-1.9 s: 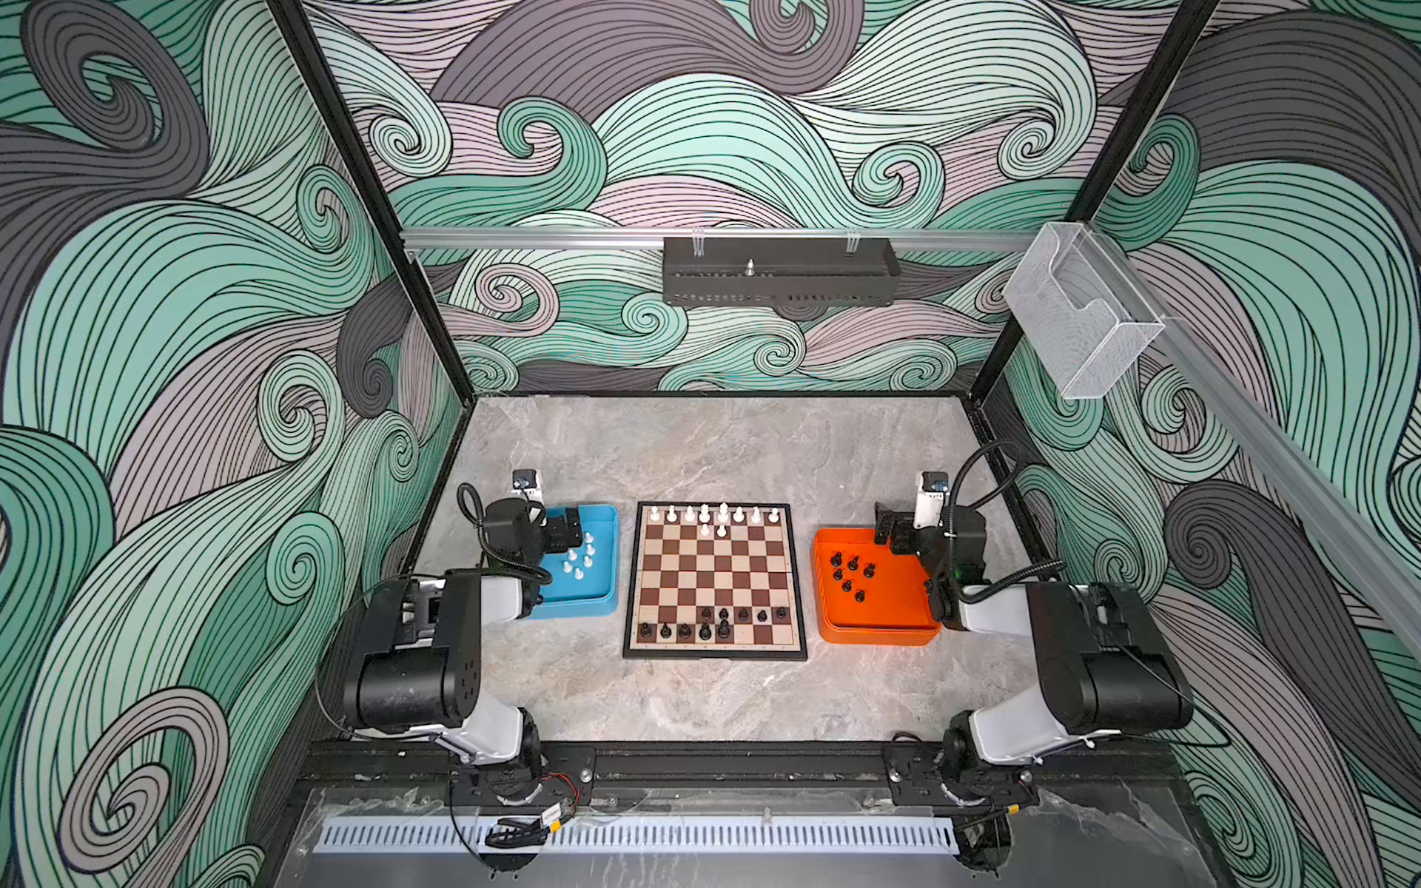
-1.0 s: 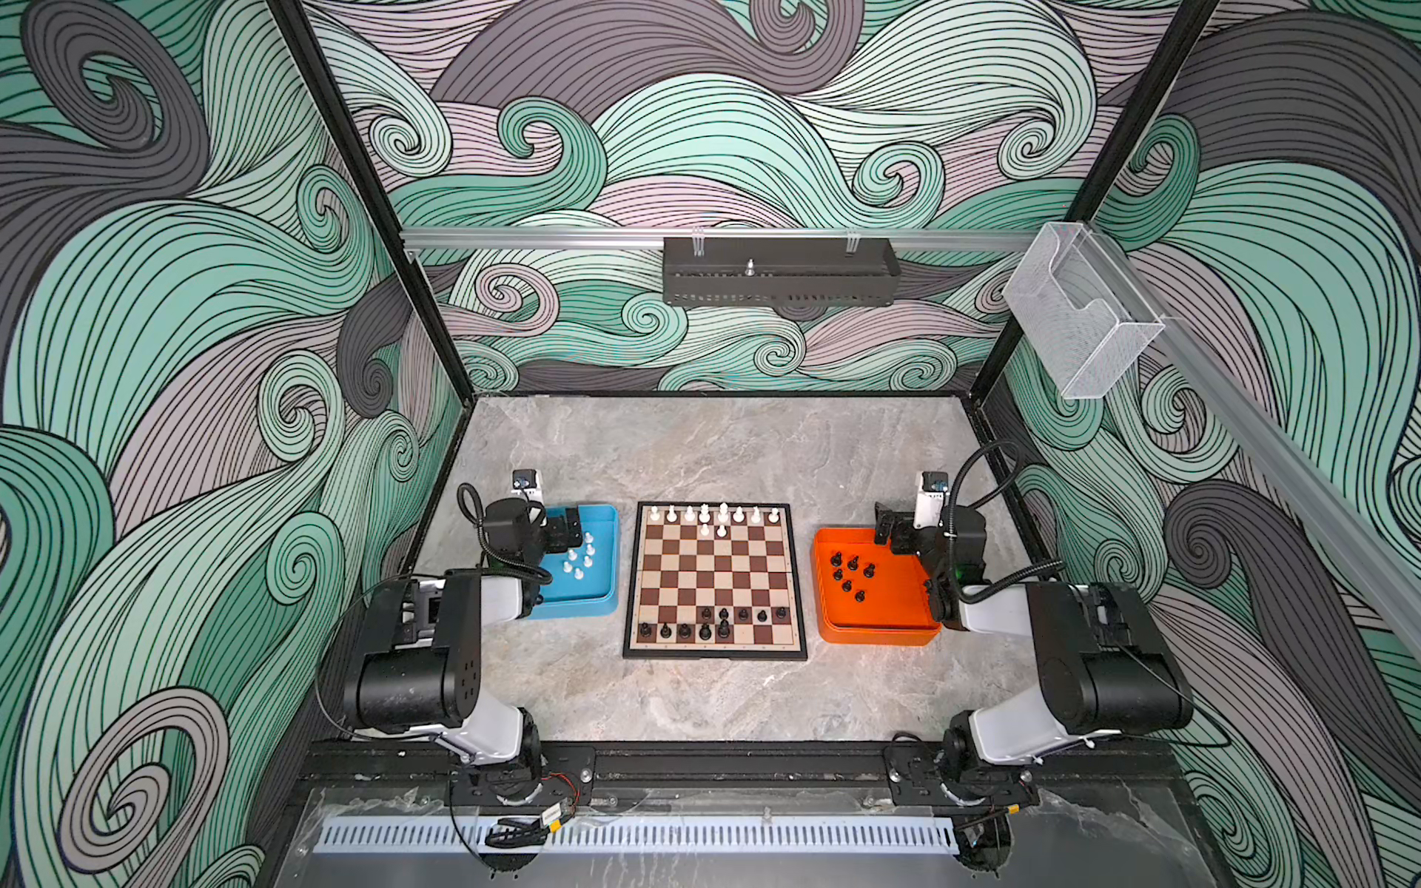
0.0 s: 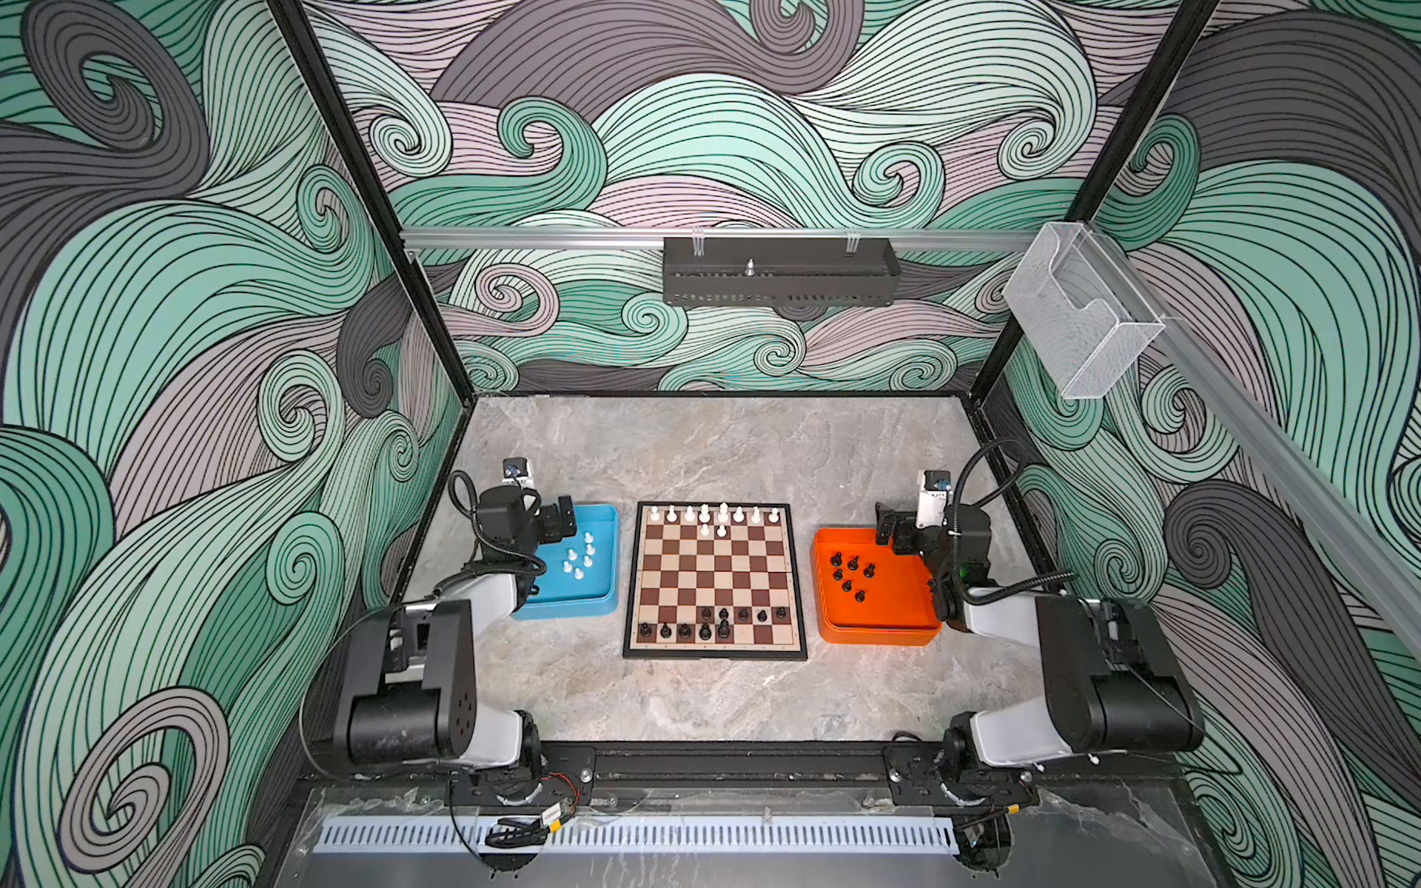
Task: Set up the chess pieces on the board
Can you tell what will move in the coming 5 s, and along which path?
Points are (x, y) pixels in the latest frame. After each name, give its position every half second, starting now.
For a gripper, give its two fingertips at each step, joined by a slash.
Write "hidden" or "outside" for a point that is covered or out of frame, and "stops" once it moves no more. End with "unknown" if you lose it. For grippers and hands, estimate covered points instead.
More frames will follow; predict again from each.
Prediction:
robot's left gripper: (516, 504)/(567, 498) (464, 452)/(525, 438) (447, 418)/(511, 401) (543, 419)/(595, 418) (609, 419)/(652, 414) (616, 440)/(658, 434) stops
robot's right gripper: (878, 505)/(929, 505) (905, 458)/(964, 457) (914, 442)/(972, 455) (883, 484)/(935, 499) (876, 549)/(914, 559) (869, 555)/(902, 562) (867, 558)/(892, 563) (864, 560)/(884, 564) (863, 565)/(879, 568) stops

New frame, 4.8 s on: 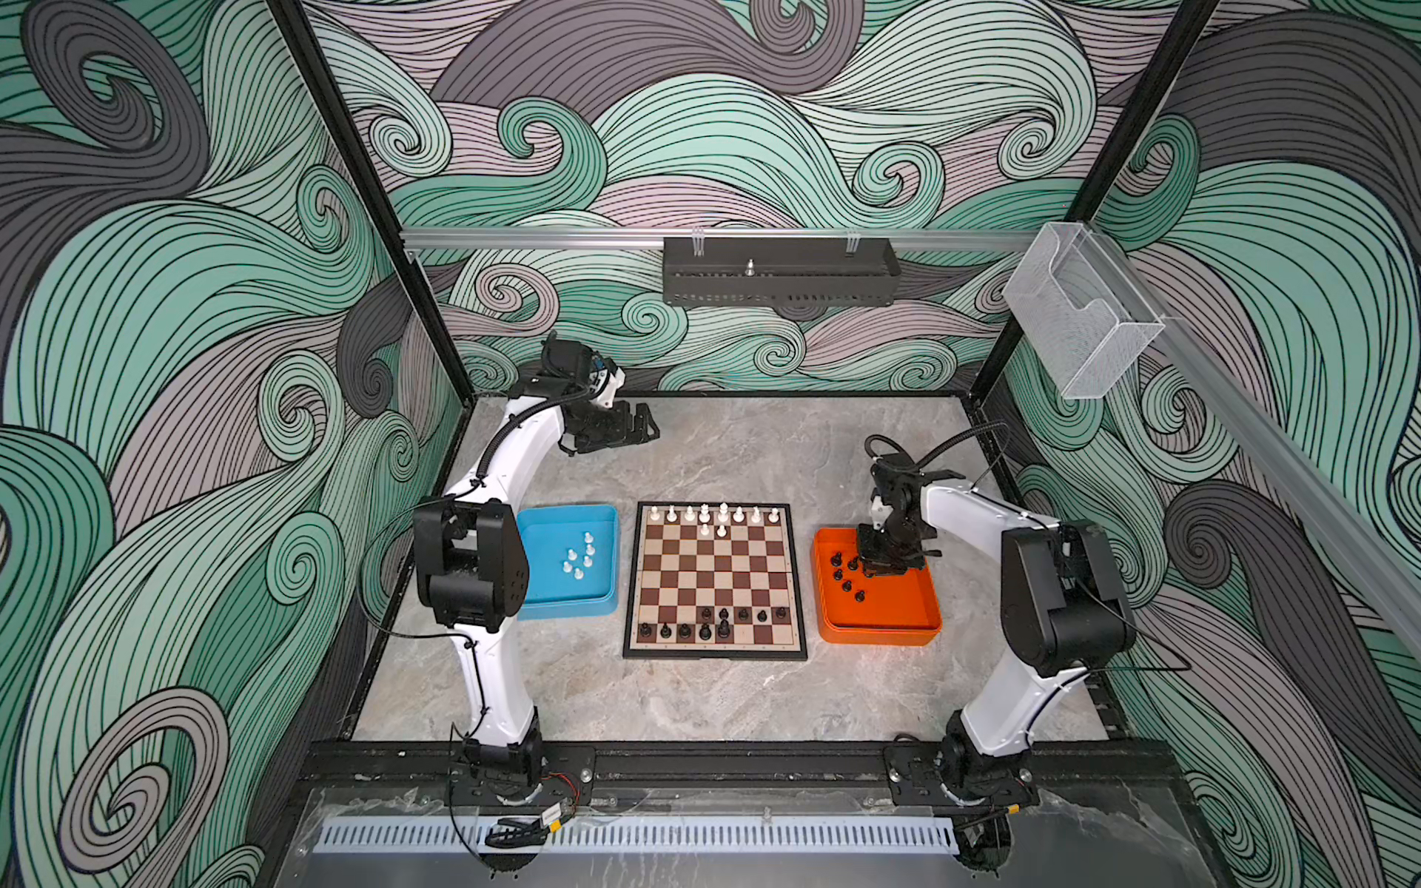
black chess rook: (868, 571) (870, 568) (870, 566) hidden hidden hidden hidden hidden (782, 635) stops
robot's left gripper: (617, 438)/(660, 431) (617, 439)/(659, 432) (612, 440)/(655, 434) (599, 456)/(645, 451) (587, 470)/(636, 465) (580, 484)/(630, 480) stops
robot's right gripper: (864, 571)/(875, 573) (866, 572)/(874, 574) (865, 556)/(872, 557) (825, 561)/(832, 559) (798, 608)/(806, 606) (786, 626)/(793, 623) (782, 633)/(789, 630) stops

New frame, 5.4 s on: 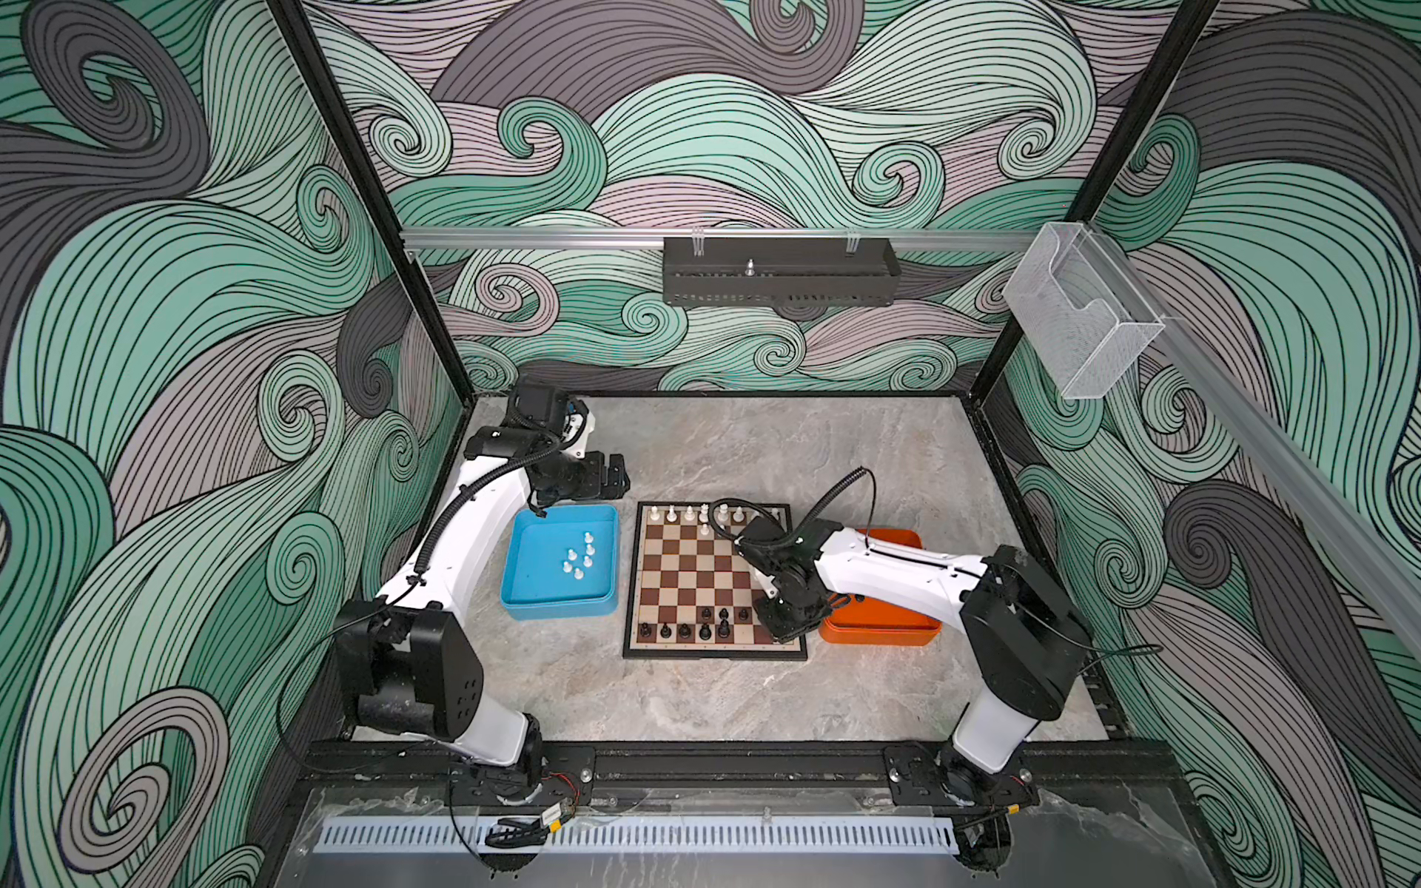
robot's left gripper: (579, 488)/(629, 484) (579, 488)/(629, 484) (581, 488)/(631, 484) (581, 466)/(631, 462) (574, 427)/(628, 425) (582, 428)/(636, 429) (584, 431)/(637, 434) stops
robot's right gripper: (777, 638)/(789, 633) (774, 639)/(789, 632) (777, 632)/(793, 625) (776, 602)/(793, 594) (814, 531)/(869, 534) (853, 541)/(892, 564) (852, 551)/(873, 569) (851, 557)/(867, 571) (854, 563)/(864, 572) (858, 563)/(863, 567) (859, 552)/(863, 554)

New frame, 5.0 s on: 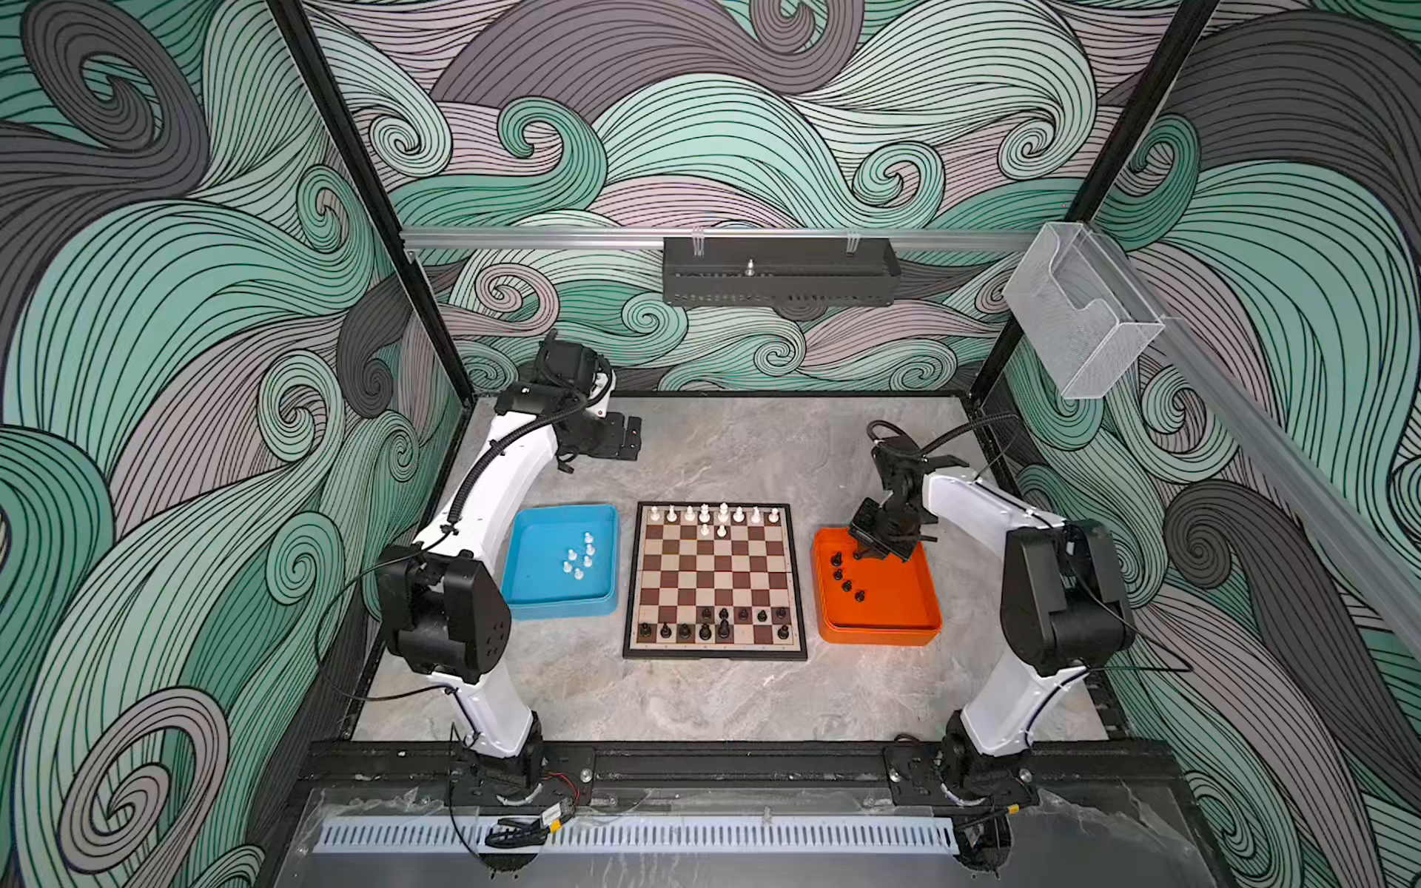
black chess knight: (857, 553) (855, 546) hidden hidden hidden hidden hidden hidden (762, 635) stops
robot's left gripper: (589, 439)/(640, 442) (589, 439)/(641, 438) (566, 467)/(620, 458) (539, 494)/(595, 483) (544, 492)/(599, 487) stops
robot's right gripper: (859, 552)/(863, 554) (836, 550)/(840, 551) (797, 580)/(802, 580) (789, 592)/(794, 591) (771, 610)/(776, 609) (763, 624)/(768, 622) stops

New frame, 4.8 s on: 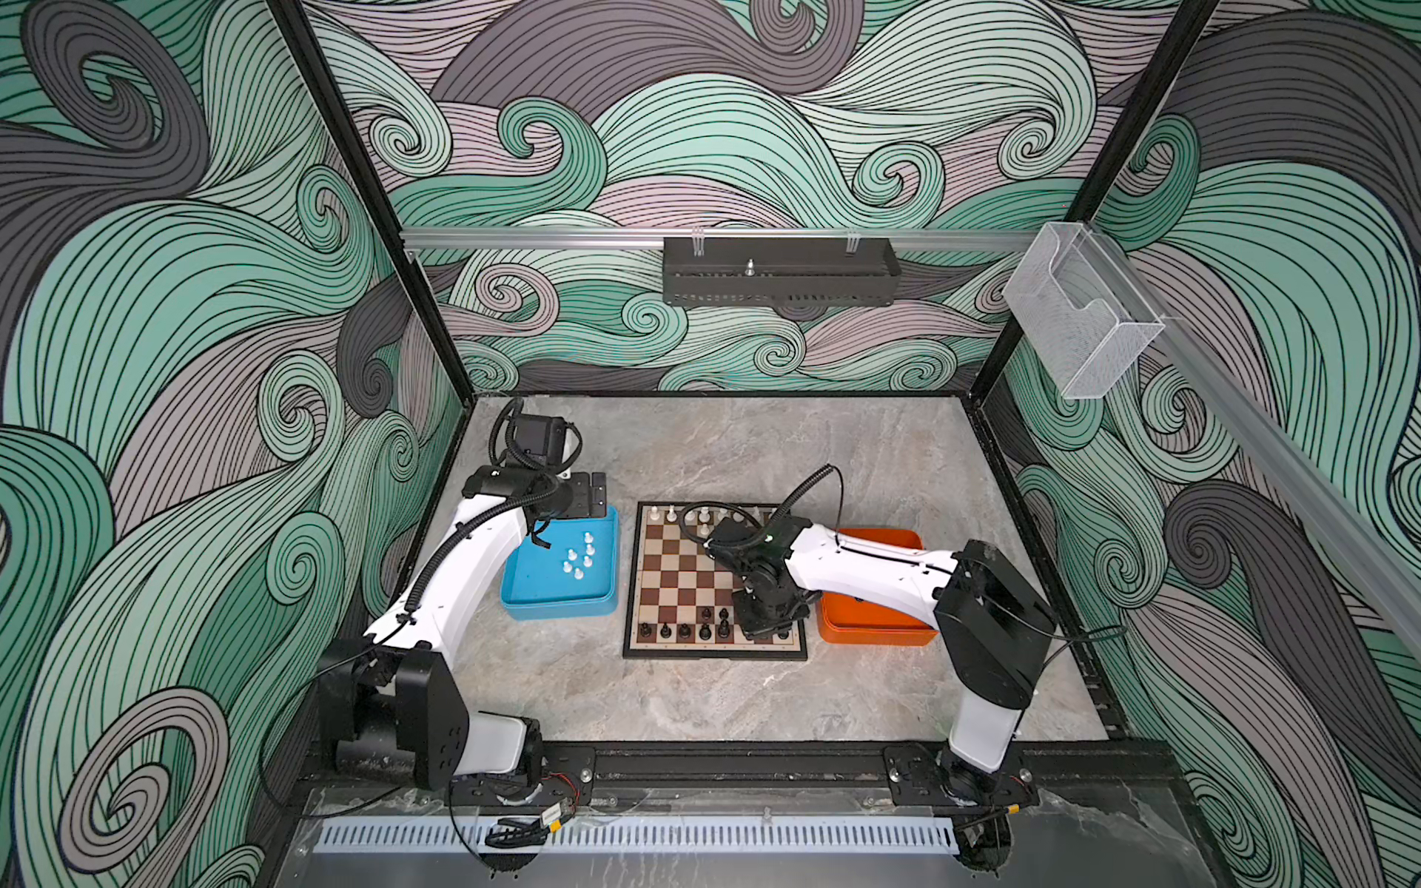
robot's left gripper: (544, 498)/(599, 494) (544, 498)/(599, 494) (544, 498)/(599, 494) (544, 498)/(599, 494) (544, 498)/(599, 494) (544, 498)/(599, 494) (544, 498)/(600, 494) (544, 498)/(600, 494) (558, 492)/(613, 492) (640, 456)/(692, 470) (643, 477)/(694, 493)
robot's right gripper: (763, 632)/(767, 631) (763, 632)/(767, 631) (763, 632)/(768, 630) (762, 632)/(768, 630) (760, 632)/(766, 630) (761, 633)/(767, 631) (759, 633)/(770, 630) (756, 624)/(770, 621) (767, 565)/(806, 564) (836, 528)/(893, 539) (842, 545)/(876, 551)

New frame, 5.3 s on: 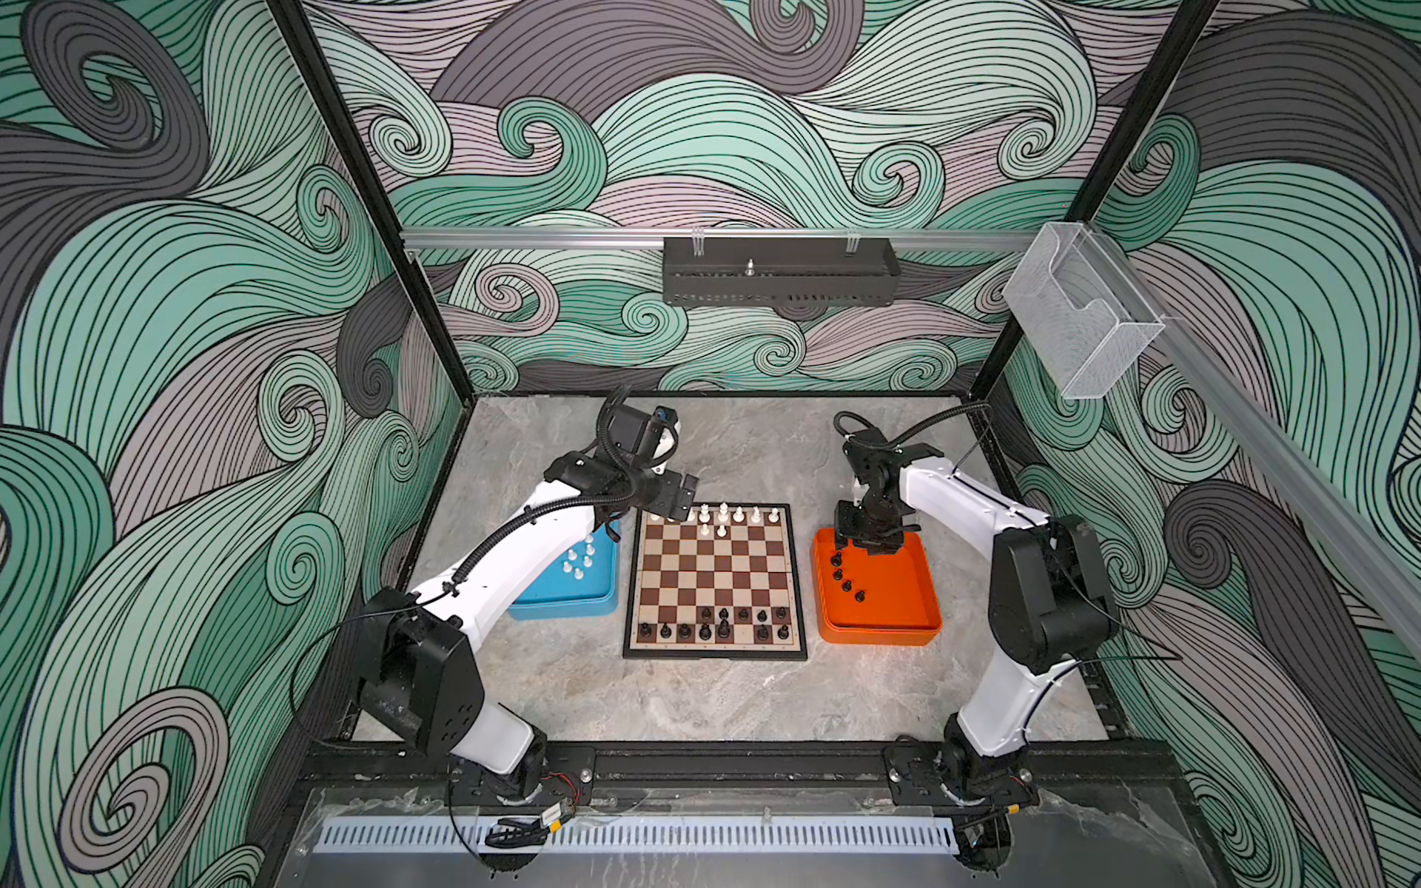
robot's left gripper: (639, 475)/(691, 491) (639, 475)/(691, 492) (639, 476)/(690, 493) (639, 476)/(690, 493) (639, 477)/(690, 493) (639, 477)/(690, 493) (631, 476)/(683, 491) (575, 465)/(629, 468) (526, 469)/(580, 457) stops
robot's right gripper: (837, 547)/(867, 552) (830, 551)/(854, 555) (832, 553)/(848, 556) (833, 553)/(845, 555) (831, 555)/(842, 557) (833, 556)/(841, 557) (839, 547)/(847, 547) (805, 556)/(813, 555) (744, 603)/(752, 600) (741, 619)/(749, 616) (739, 624)/(747, 621)

